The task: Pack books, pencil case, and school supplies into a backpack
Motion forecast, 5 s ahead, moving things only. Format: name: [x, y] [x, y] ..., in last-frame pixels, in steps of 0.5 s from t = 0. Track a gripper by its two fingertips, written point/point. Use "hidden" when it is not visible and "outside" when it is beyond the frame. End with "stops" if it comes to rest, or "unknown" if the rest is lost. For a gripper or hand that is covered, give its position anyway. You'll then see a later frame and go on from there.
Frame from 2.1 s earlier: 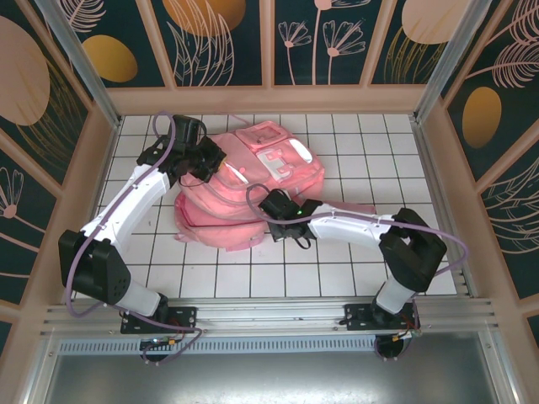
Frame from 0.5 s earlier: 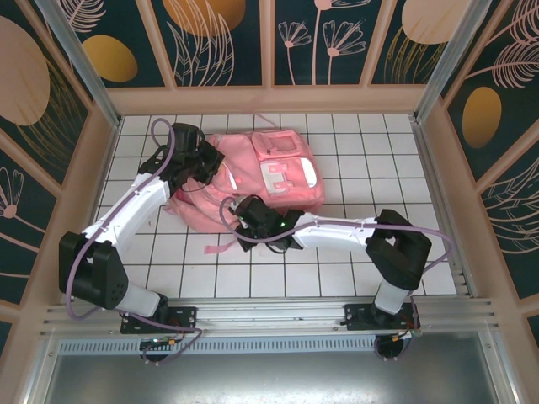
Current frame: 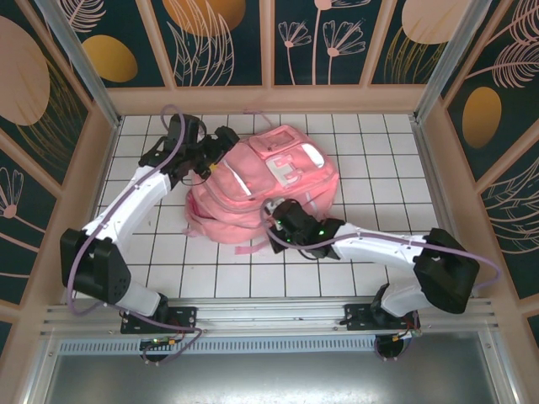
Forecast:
pink backpack: [261, 183] [271, 185] [271, 186] [269, 187] [274, 185] [279, 183] [285, 181] [285, 181] [283, 182] [275, 184] [266, 182]
left gripper: [235, 143]/[212, 168] [211, 209]/[193, 228] [212, 226]/[205, 236] [211, 226]/[208, 231] [216, 217]/[209, 227] [221, 208]/[210, 224] [227, 199]/[211, 221] [227, 201]/[219, 215] [221, 202]/[219, 206] [212, 199]/[210, 203] [207, 200]/[206, 205]
right gripper: [269, 234]/[272, 231] [286, 232]/[289, 229] [286, 234]/[288, 230] [275, 244]/[277, 241] [283, 240]/[285, 237] [291, 237]/[293, 233] [299, 233]/[302, 230] [296, 237]/[298, 233] [277, 250]/[280, 247] [255, 246]/[257, 243] [248, 242]/[250, 239]

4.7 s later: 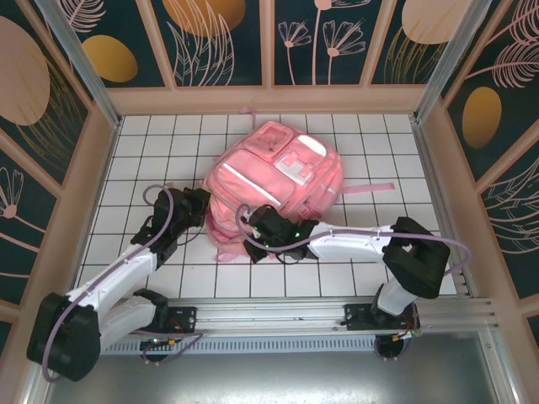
pink backpack: [272, 185] [263, 181] [253, 176] [244, 172] [247, 171] [250, 170] [252, 170] [252, 170] [252, 170] [255, 169] [260, 162]
left gripper: [208, 198]/[206, 202] [207, 202]/[205, 206] [206, 206]/[205, 210] [205, 210]/[204, 215] [211, 212]/[210, 216] [218, 213]/[216, 218] [223, 215]/[221, 219] [223, 216]/[220, 220] [222, 216]/[220, 221] [230, 205]/[218, 225] [245, 219]/[244, 224]
right gripper: [246, 245]/[248, 242] [249, 240]/[252, 237] [252, 236]/[255, 233] [255, 231]/[258, 228] [263, 230]/[266, 227] [271, 228]/[273, 225] [274, 228]/[276, 224] [257, 230]/[260, 227] [241, 233]/[243, 230] [264, 231]/[267, 227] [287, 221]/[290, 217]

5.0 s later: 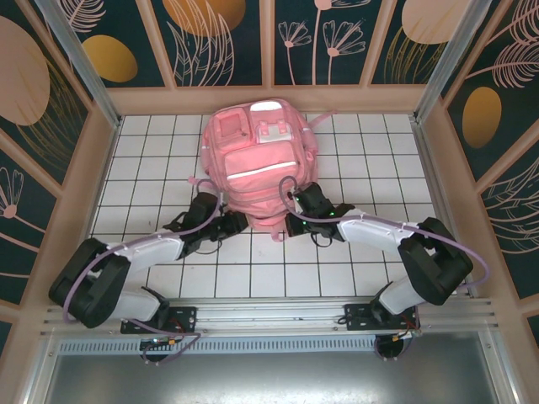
left gripper: [245, 219]/[244, 224] [248, 218]/[247, 222] [250, 217]/[249, 221] [253, 215]/[252, 220] [243, 206]/[239, 214] [249, 208]/[247, 214] [253, 210]/[252, 215] [250, 208]/[249, 214] [248, 206]/[238, 211] [265, 214]/[246, 214] [277, 219]/[261, 216]
right gripper: [287, 221]/[290, 217] [277, 223]/[280, 219] [268, 225]/[270, 222] [258, 227]/[260, 224] [286, 219]/[288, 215] [288, 221]/[291, 218] [281, 224]/[283, 221] [262, 229]/[267, 224] [265, 229]/[278, 219] [290, 218]/[307, 210] [300, 214]/[315, 208]

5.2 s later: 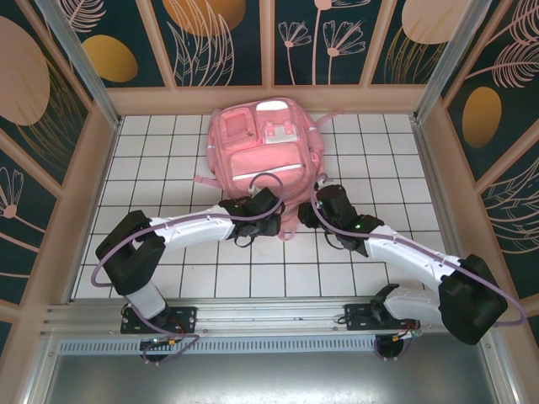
left gripper: [278, 220]/[265, 216] [275, 218]/[270, 216] [274, 215]/[269, 214] [273, 215]/[269, 213] [273, 215]/[269, 213] [273, 213]/[269, 212] [276, 211]/[272, 209] [279, 210]/[275, 208] [279, 211]/[275, 210] [279, 212]/[274, 211] [270, 213]/[265, 211]
right gripper: [301, 214]/[315, 208] [299, 215]/[313, 209] [293, 205]/[308, 224] [288, 194]/[296, 210] [283, 202]/[286, 212] [285, 202]/[287, 207] [290, 198]/[292, 203] [293, 196]/[295, 201] stops

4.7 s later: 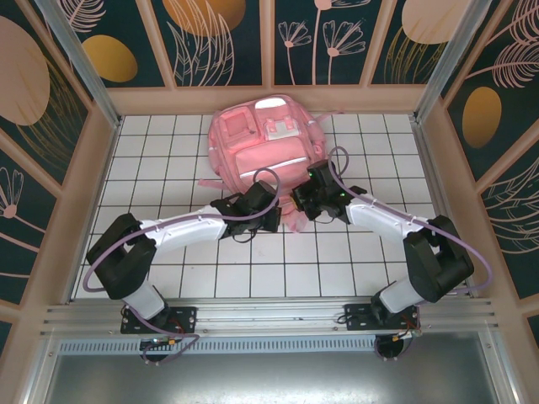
pink backpack: [268, 157] [269, 155] [271, 155] [272, 155] [272, 155] [272, 155] [275, 154] [279, 154] [282, 153] [277, 166] [274, 173]
left gripper: [278, 213]/[274, 211] [264, 212]/[260, 211] [258, 210]/[253, 208] [263, 208]/[259, 206] [268, 208]/[264, 206] [269, 208]/[265, 206] [263, 201]/[260, 199] [256, 192]/[253, 189] [248, 183]/[246, 180] [232, 163]/[219, 160] [226, 152]/[198, 151]
right gripper: [292, 198]/[295, 203] [297, 193]/[301, 202] [304, 182]/[312, 201] [299, 184]/[311, 207] [291, 192]/[301, 210] [287, 196]/[293, 208] [293, 196]/[298, 207] [302, 196]/[307, 206] [310, 195]/[315, 205] [272, 217]/[285, 213] [259, 212]/[283, 199]

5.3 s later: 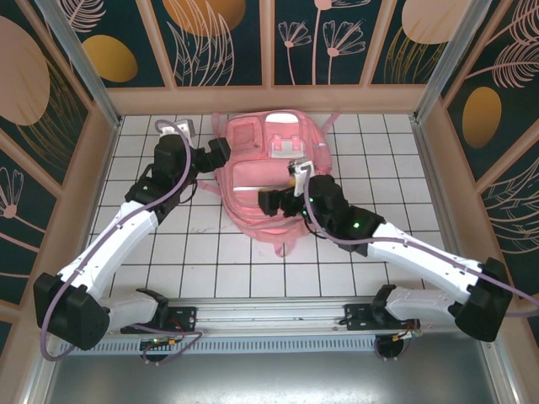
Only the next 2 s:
left gripper: [226, 150]/[188, 149] [180, 163]/[135, 173] [176, 190]/[133, 201] [179, 184]/[135, 193] [179, 182]/[135, 191]
right gripper: [261, 198]/[293, 181] [318, 150]/[356, 146] [366, 189]/[410, 195] [364, 187]/[406, 194] [361, 183]/[404, 189]

